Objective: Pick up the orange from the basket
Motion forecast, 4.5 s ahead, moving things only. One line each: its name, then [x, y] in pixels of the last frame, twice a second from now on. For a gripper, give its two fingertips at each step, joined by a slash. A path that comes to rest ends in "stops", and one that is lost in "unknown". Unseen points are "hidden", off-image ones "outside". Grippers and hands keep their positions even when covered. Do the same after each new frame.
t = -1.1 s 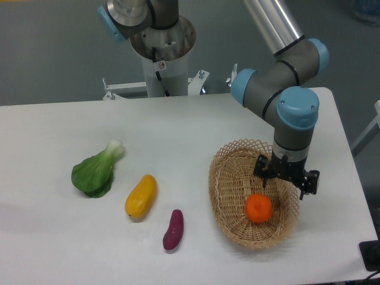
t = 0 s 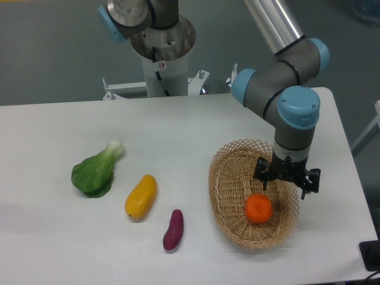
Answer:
orange: [258, 208] [258, 208] [258, 208] [259, 209] [260, 210] [261, 211] [275, 209] [283, 178] [294, 142] [297, 135]
gripper: [302, 196]/[267, 189] [290, 205]/[255, 202] [278, 207]/[244, 204] [278, 211]/[244, 208] [274, 210]/[241, 207] [269, 211]/[248, 209] [289, 213]/[267, 211] [290, 177]/[267, 173] [307, 145]/[284, 138] [309, 140]/[286, 133]

